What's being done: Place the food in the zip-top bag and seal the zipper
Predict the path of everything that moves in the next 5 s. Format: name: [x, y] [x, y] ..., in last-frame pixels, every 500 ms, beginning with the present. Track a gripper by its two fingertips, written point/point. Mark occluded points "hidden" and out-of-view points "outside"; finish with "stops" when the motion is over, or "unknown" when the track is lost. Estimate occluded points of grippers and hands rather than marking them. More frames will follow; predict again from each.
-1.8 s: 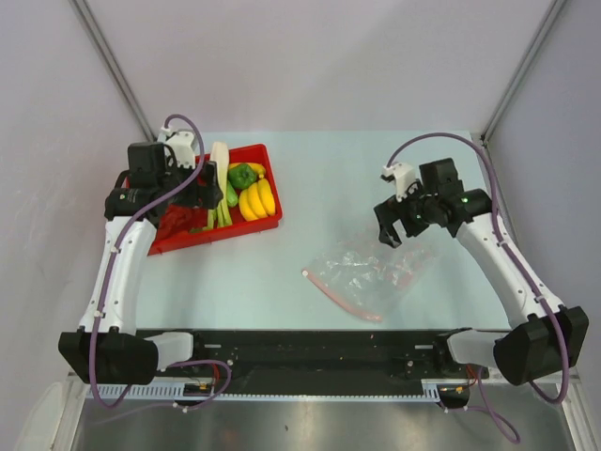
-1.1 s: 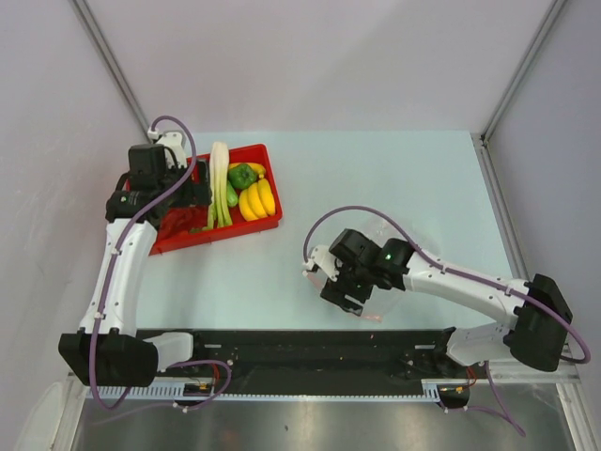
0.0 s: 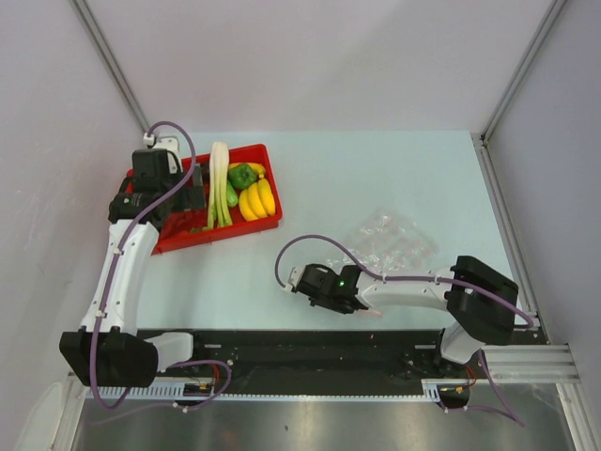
clear zip-top bag: [371, 266] [383, 215] [382, 217] [382, 218] [386, 218] [387, 219] [387, 219] [387, 221] [382, 220] [378, 223] [377, 237]
red toy lobster: [181, 214] [181, 214] [181, 214] [181, 214] [181, 214] [180, 214] [175, 209] [152, 191] [237, 179] [274, 187] [299, 200]
robot's left gripper: [163, 201]/[199, 197] [178, 189]/[213, 189] [157, 197]/[190, 201] [148, 216]/[177, 225] [148, 219]/[173, 229] [154, 222]/[172, 230] [151, 216]/[156, 218] [138, 202]/[143, 205] [215, 184]/[218, 190] [267, 201]/[268, 207] [285, 204]/[285, 210]
robot's right gripper: [342, 299]/[343, 294] [356, 223]/[356, 223] [357, 221]/[357, 221] [355, 221]/[355, 221] [358, 220]/[358, 220] [358, 221]/[358, 221] [358, 221]/[358, 221] [356, 221]/[356, 221] [348, 218]/[348, 218] [350, 213]/[350, 213] [338, 217]/[338, 217]

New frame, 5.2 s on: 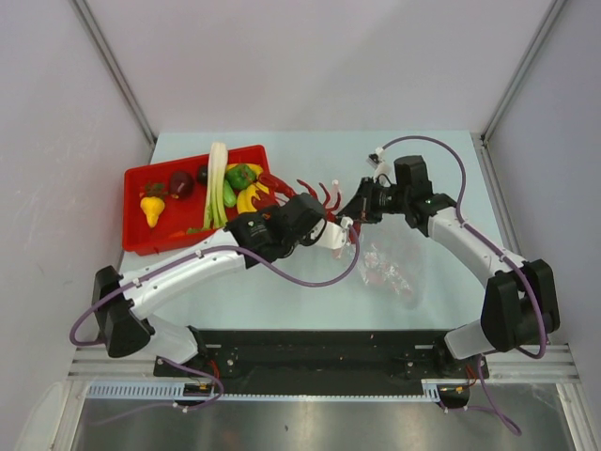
clear zip-top bag: [377, 246] [374, 255] [366, 235] [355, 243] [339, 249] [341, 234] [338, 231] [340, 242] [341, 255] [342, 267] [343, 269]
red toy lobster: [306, 207] [314, 219] [314, 207] [316, 214] [313, 226] [342, 232] [337, 234] [339, 243] [339, 255] [340, 267] [343, 267]
robot's left gripper: [288, 209]/[288, 215] [291, 223]/[291, 229] [294, 212]/[295, 218] [306, 224]/[307, 230] [295, 204]/[304, 232] [226, 170]/[253, 182] [279, 206]/[286, 208] [289, 224]/[292, 225] [288, 238]/[299, 244] [287, 253]/[302, 256] [292, 268]/[307, 267]
robot's right gripper: [336, 218]/[336, 218] [331, 218]/[331, 218] [325, 226]/[325, 226] [314, 216]/[314, 216] [318, 207]/[318, 207] [328, 191]/[328, 191] [328, 192]/[328, 192] [321, 220]/[321, 220] [316, 224]/[316, 224] [308, 230]/[308, 230] [303, 232]/[303, 232]

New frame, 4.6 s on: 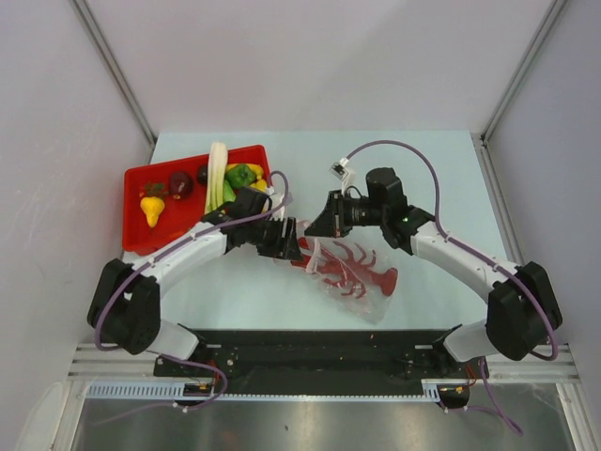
clear zip-top bag: [342, 269] [344, 269] [345, 269] [347, 272] [351, 297] [355, 297] [357, 293] [358, 277] [358, 262] [345, 271] [357, 258]
red toy lobster: [340, 268] [344, 267] [347, 266] [345, 271] [348, 304] [351, 304] [353, 301] [354, 283] [354, 268] [346, 280] [354, 266]
robot's left gripper: [288, 257]/[303, 259] [292, 269]/[307, 267] [307, 266]/[307, 266] [303, 255]/[303, 255] [311, 281]/[311, 281] [311, 254]/[324, 255] [270, 221]/[287, 224] [302, 252]/[304, 252] [336, 220]/[337, 221] [335, 235]/[335, 235] [340, 192]/[341, 192]
robot's right gripper: [306, 232]/[306, 232] [303, 232]/[303, 232] [301, 236]/[301, 236] [309, 242]/[309, 242] [304, 253]/[304, 253] [306, 263]/[306, 263] [324, 243]/[324, 243] [326, 237]/[326, 237] [336, 244]/[336, 244] [341, 241]/[341, 241] [360, 209]/[360, 209]

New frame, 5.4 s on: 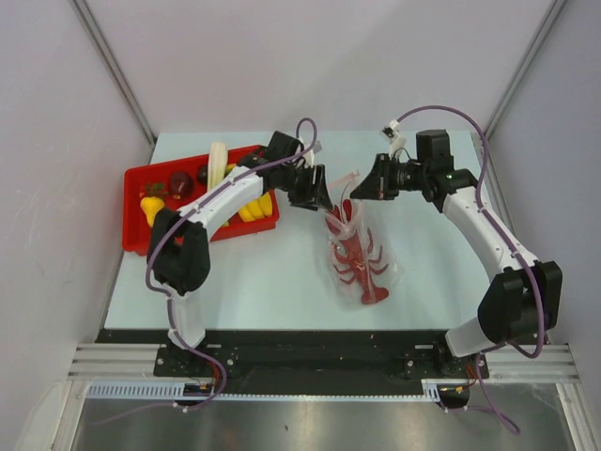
clear zip-top bag: [359, 246] [355, 246] [356, 247] [356, 247] [353, 247] [346, 248] [339, 245] [329, 235] [336, 229] stops
red toy lobster: [355, 253] [353, 254] [354, 255] [354, 255] [352, 255] [346, 255] [339, 256] [331, 246] [336, 240] stops
green bell pepper: hidden [240, 176] [240, 176] [241, 176] [251, 179] [279, 187] [314, 213] [317, 217] [353, 224] [359, 227] [360, 228]
robot's left gripper: [317, 208]/[331, 207] [241, 184]/[269, 178] [229, 169]/[256, 161] [228, 179]/[253, 168] [233, 182]/[253, 173] [265, 177]/[282, 175] [315, 219]/[327, 227] [296, 198]/[312, 208] [195, 173]/[223, 173] [165, 185]/[191, 179] [170, 184]/[192, 180]
robot's right gripper: [351, 195]/[351, 195] [344, 198]/[344, 198] [344, 198]/[344, 198] [345, 197]/[345, 197] [342, 199]/[342, 199] [326, 204]/[326, 204] [320, 202]/[320, 202] [325, 195]/[325, 195] [331, 192]/[331, 192] stops

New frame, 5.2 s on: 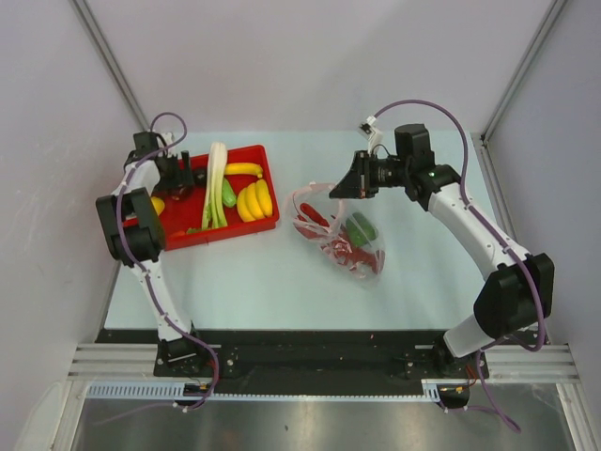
dark red apple: [179, 186] [191, 161] [294, 205] [330, 216] [344, 217] stops
yellow pear: [152, 210] [152, 210] [152, 210] [152, 210] [152, 210] [153, 210] [165, 206] [234, 172] [307, 208] [313, 218] [317, 213]
robot's left gripper: [170, 188]/[194, 184] [179, 168]/[199, 165] [309, 206]/[323, 215] [291, 193]/[311, 200] [166, 171]/[196, 171] [144, 202]/[173, 210] [154, 206]/[172, 212] [211, 159]/[227, 163] [314, 197]/[326, 203] [284, 187]/[303, 196] [192, 154]/[217, 151]

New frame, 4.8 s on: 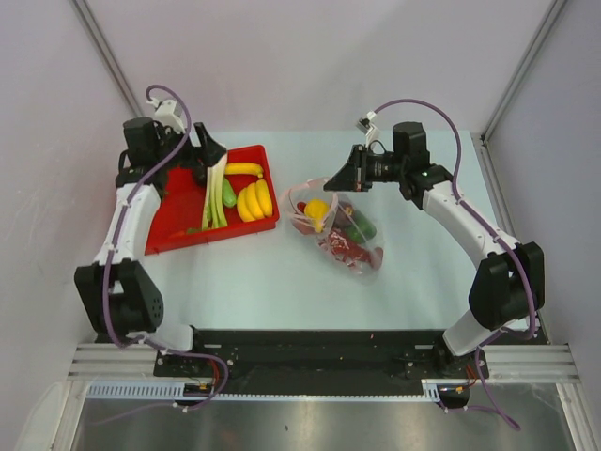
clear zip-top bag: [335, 225] [336, 226] [338, 228] [339, 229] [337, 231] [328, 230] [327, 231] [326, 228] [336, 240] [329, 269] [336, 276]
red toy lobster: [335, 241] [336, 241] [339, 242] [341, 243] [339, 245] [329, 246] [329, 246] [329, 244] [333, 253] [324, 278] [329, 286]
green bell pepper: [360, 226] [362, 228] [364, 228] [364, 229] [361, 230] [350, 229] [348, 228] [347, 227] [360, 236] [353, 275] [358, 283]
dark red apple: [344, 215] [345, 216] [346, 217] [346, 219] [343, 220] [333, 220] [332, 220] [332, 218] [348, 226] [344, 255] [346, 261]
yellow pear: [317, 212] [317, 214] [319, 215] [320, 217] [317, 220] [308, 221] [309, 218] [305, 214] [325, 221] [323, 240] [325, 249]
small dark avocado: [200, 176] [200, 176] [198, 176] [187, 180] [245, 163] [309, 210] [299, 220] [297, 223] [302, 230] [300, 246] [302, 253]
robot's left gripper: [202, 150]/[226, 150] [183, 174]/[206, 165] [187, 180]/[208, 171] [185, 189]/[201, 181] [247, 162]/[263, 165] [315, 206]/[328, 213] [287, 195]/[306, 202] [266, 206]/[285, 209] [311, 200]/[311, 200] [315, 218]/[315, 218] [309, 224]/[316, 225]
robot's right gripper: [325, 187]/[325, 187] [327, 188]/[327, 188] [328, 190]/[328, 190] [328, 191]/[328, 191] [323, 194]/[323, 194] [314, 195]/[314, 195] [316, 192]/[316, 192] [318, 190]/[318, 190] [300, 215]/[301, 214] [308, 210]/[308, 210] [316, 219]/[316, 219]

